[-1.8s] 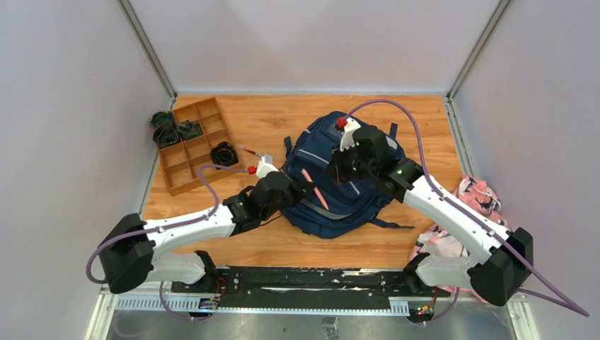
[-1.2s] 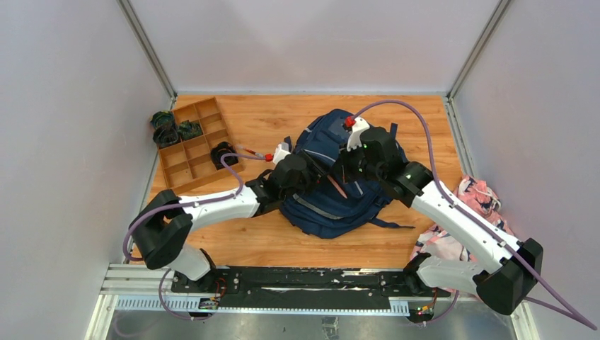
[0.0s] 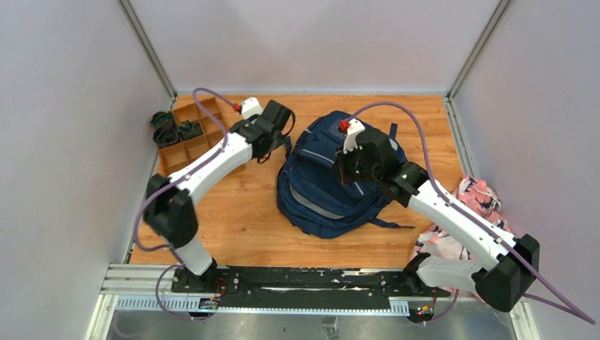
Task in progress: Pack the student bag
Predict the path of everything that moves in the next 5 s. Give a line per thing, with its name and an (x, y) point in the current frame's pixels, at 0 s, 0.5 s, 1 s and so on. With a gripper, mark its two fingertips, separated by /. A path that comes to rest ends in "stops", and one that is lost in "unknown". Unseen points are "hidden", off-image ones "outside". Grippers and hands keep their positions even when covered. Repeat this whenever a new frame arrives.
red pen with clear cap: hidden (253, 152) (253, 152) (264, 146) (279, 174) (306, 190) (326, 182) hidden hidden hidden hidden
robot's left gripper: (260, 148)/(274, 140) (256, 149)/(269, 141) (254, 157)/(263, 150) (262, 153)/(262, 153) (272, 170)/(272, 169) (310, 198)/(310, 198) (330, 186)/(330, 186) (327, 180)/(339, 169) (301, 192)/(312, 193) (283, 165)/(295, 167) (290, 153)/(300, 157)
robot's right gripper: (331, 170)/(331, 170) (331, 172)/(331, 172) (336, 178)/(336, 178) (337, 180)/(337, 180) (327, 159)/(327, 159) (324, 154)/(324, 154) (326, 155)/(326, 155) (331, 159)/(331, 159) (338, 161)/(338, 161) (338, 170)/(338, 170) (338, 181)/(339, 181)

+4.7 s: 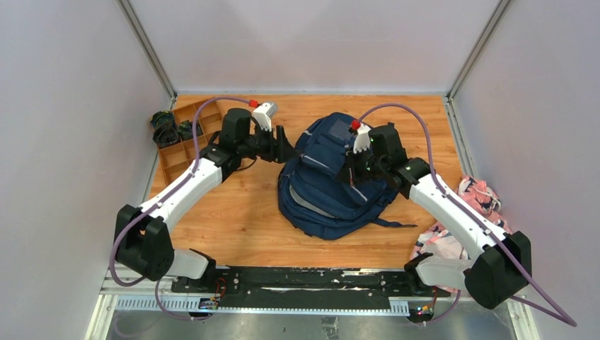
navy blue backpack: (337, 177) (338, 178) (337, 177) (332, 175) (327, 172) (324, 170) (324, 170) (324, 170) (323, 172) (318, 178) (314, 181)
robot's left gripper: (287, 151)/(298, 154) (292, 149)/(302, 153) (297, 153)/(304, 155) (302, 170)/(305, 171) (305, 191)/(310, 194) (288, 180)/(298, 185) (290, 189)/(300, 198) (297, 190)/(301, 194) (299, 194)/(300, 195) (327, 215)/(327, 216) (323, 201)/(335, 209)
robot's right gripper: (337, 177)/(337, 177) (336, 192)/(344, 189) (336, 187)/(347, 183) (352, 192)/(363, 192) (351, 167)/(364, 167) (339, 178)/(351, 176) (339, 181)/(353, 179) (343, 185)/(357, 183) (353, 184)/(367, 183) (349, 189)/(362, 189) (351, 183)/(365, 182)

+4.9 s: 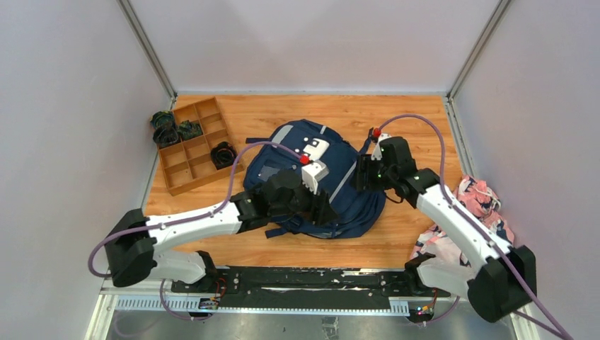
navy blue backpack: (314, 181) (314, 181) (314, 181) (313, 181) (312, 180) (309, 176) (318, 169) (337, 173) stops
wooden compartment tray with coiled items: (197, 146) (197, 146) (197, 146) (197, 146) (197, 146) (197, 146) (204, 138) stops
robot's left gripper: (328, 206)/(338, 214) (304, 211)/(321, 210) (313, 205)/(324, 201) (318, 201)/(318, 201) (318, 201)/(318, 201) (304, 191)/(305, 191) (303, 177)/(303, 177) (290, 161)/(302, 158) (307, 187)/(320, 182) (314, 182)/(315, 182) (297, 153)/(305, 150)
robot's right gripper: (350, 183)/(364, 182) (355, 193)/(369, 192) (347, 207)/(360, 204) (335, 221)/(344, 218) (337, 219)/(341, 218) (344, 208)/(344, 208) (341, 202)/(341, 202) (329, 209)/(329, 209) (327, 210)/(327, 210) (332, 207)/(332, 207) (356, 199)/(356, 199)

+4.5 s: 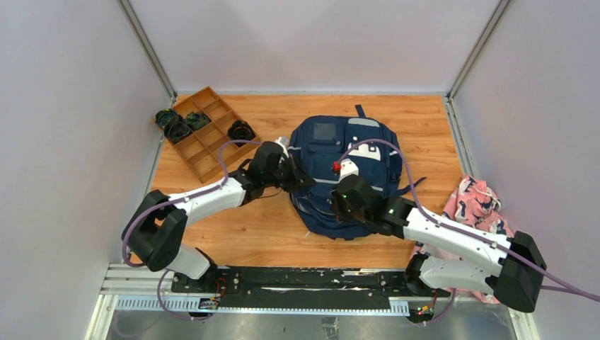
navy blue backpack: (344, 176) (342, 173) (339, 171) (337, 169) (336, 169) (335, 168) (332, 164) stops
robot's left gripper: (313, 181)/(314, 181) (296, 151)/(306, 148) (302, 177)/(317, 173) (318, 193)/(332, 185) (326, 179)/(326, 179) (311, 171)/(312, 171) (311, 168)/(312, 168) (283, 159)/(300, 162) (259, 178)/(276, 176) (251, 179)/(266, 175) (258, 172)/(272, 169)
robot's right gripper: (333, 206)/(333, 206) (356, 199)/(356, 199) (350, 204)/(350, 204) (349, 204)/(349, 204) (351, 200)/(351, 200) (359, 192)/(359, 192) (360, 179)/(360, 179) (367, 175)/(380, 174) (307, 191)/(320, 179) (299, 186)/(308, 172) (307, 168)/(307, 168)

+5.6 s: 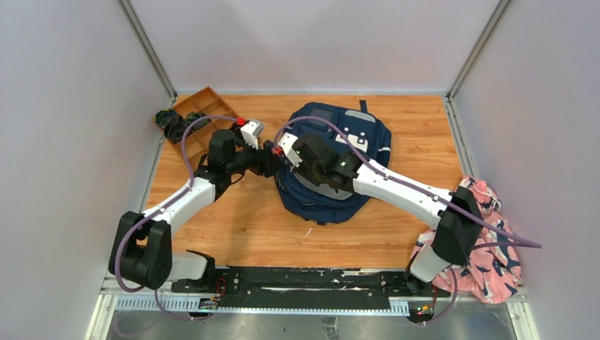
robot's left gripper: (275, 159)/(285, 164) (285, 166)/(292, 174) (290, 171)/(291, 172) (285, 167)/(290, 175) (289, 170)/(291, 172) (295, 174)/(297, 176) (301, 180)/(306, 185) (278, 179)/(289, 174) (288, 178)/(296, 171) (294, 175)/(299, 171) (296, 173)/(297, 172)
robot's right gripper: (311, 171)/(311, 171) (313, 173)/(313, 173) (314, 172)/(314, 172) (314, 173)/(314, 173) (314, 175)/(314, 175) (316, 170)/(316, 170) (320, 175)/(328, 167) (323, 186)/(334, 182) (299, 195)/(306, 193) (296, 189)/(299, 189) (299, 187)/(299, 187)

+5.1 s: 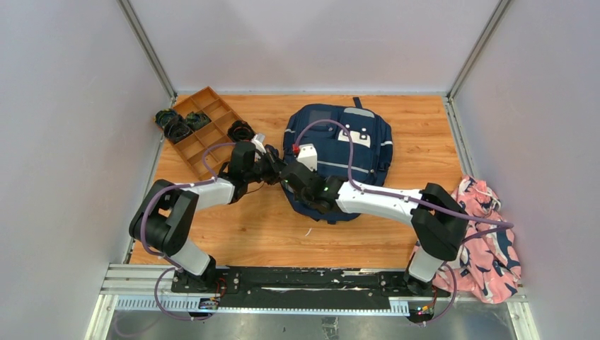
navy blue backpack: (336, 162) (336, 162) (334, 162) (333, 163) (331, 163) (330, 165) (329, 168) (329, 172) (328, 175) (330, 176) (336, 176)
robot's left gripper: (297, 172)/(297, 172) (293, 170)/(293, 169) (286, 163)/(287, 162) (304, 165)/(314, 175) (323, 188)/(329, 202) (336, 187)/(337, 191) (325, 187)/(325, 187) (318, 191)/(318, 191) (319, 191)/(319, 192) (351, 178)/(354, 185) (280, 137)/(297, 139)
robot's right gripper: (299, 187)/(299, 187) (319, 195)/(319, 195) (362, 194)/(362, 194) (359, 198)/(359, 198) (360, 195)/(360, 195) (360, 195)/(360, 195) (367, 189)/(367, 189) (375, 177)/(375, 177) (374, 171)/(374, 171) (388, 153)/(406, 157) (352, 165)/(372, 161)

